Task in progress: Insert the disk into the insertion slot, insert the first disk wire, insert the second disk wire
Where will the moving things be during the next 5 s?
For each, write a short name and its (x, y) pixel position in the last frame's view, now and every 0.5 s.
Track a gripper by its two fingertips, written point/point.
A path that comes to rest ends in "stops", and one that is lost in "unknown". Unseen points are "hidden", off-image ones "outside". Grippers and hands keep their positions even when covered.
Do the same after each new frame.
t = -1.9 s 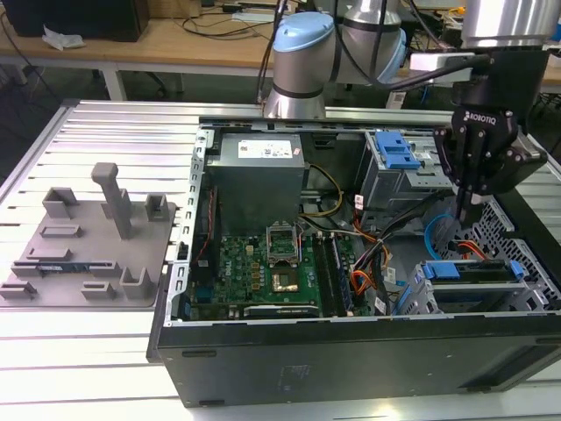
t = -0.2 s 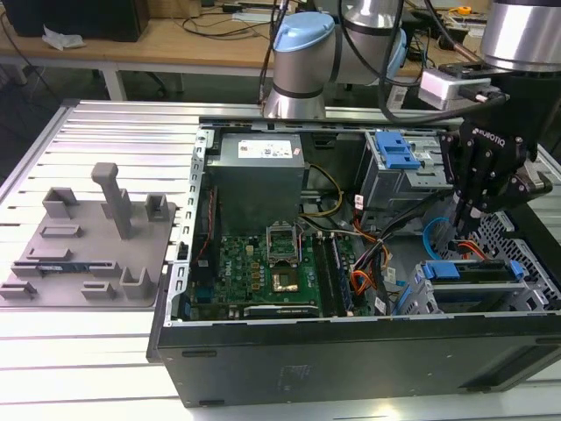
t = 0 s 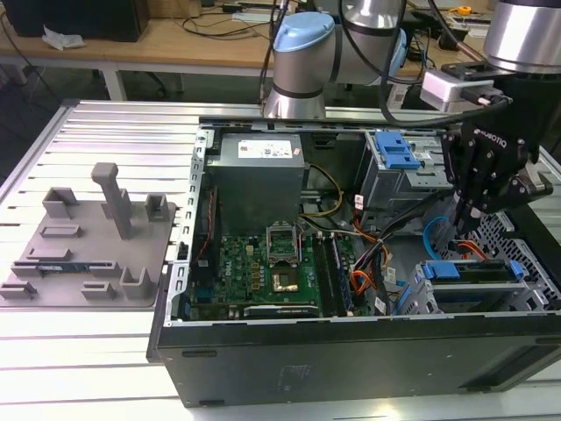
gripper: (462, 226)/(465, 229) (464, 228)/(468, 232) (465, 230)/(468, 234) (465, 231)/(468, 235) (462, 232)/(465, 235) (462, 232)/(465, 236) (457, 229)/(460, 233) (459, 232)/(462, 236) (464, 238)/(466, 242) (471, 240)/(474, 244) (471, 240)/(474, 244)

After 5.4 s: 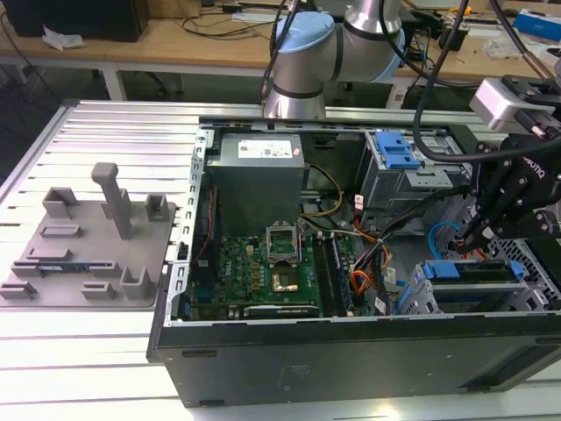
gripper: (471, 240)/(474, 244) (472, 240)/(474, 244) (472, 239)/(474, 244) (472, 240)/(475, 244) (473, 241)/(476, 246) (474, 242)/(477, 246) (476, 244)/(479, 249) (478, 248)/(481, 253) (479, 251)/(482, 255) stops

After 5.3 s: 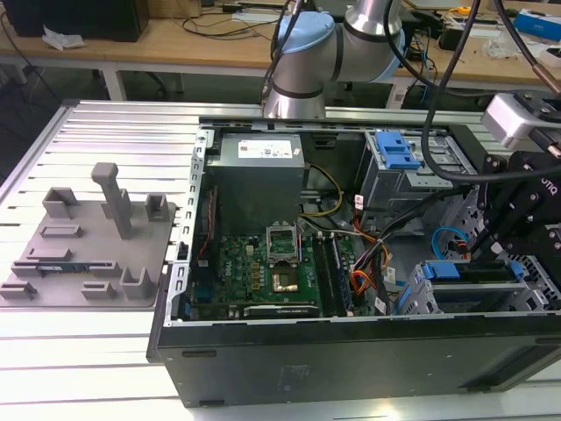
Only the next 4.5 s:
gripper: (479, 254)/(482, 258) (480, 254)/(482, 259) (479, 256)/(482, 260) (479, 257)/(481, 262) (478, 259)/(480, 264) (476, 263)/(479, 267) (474, 257)/(482, 270) (483, 242)/(493, 257) (495, 232)/(496, 233) (494, 231)/(495, 232)

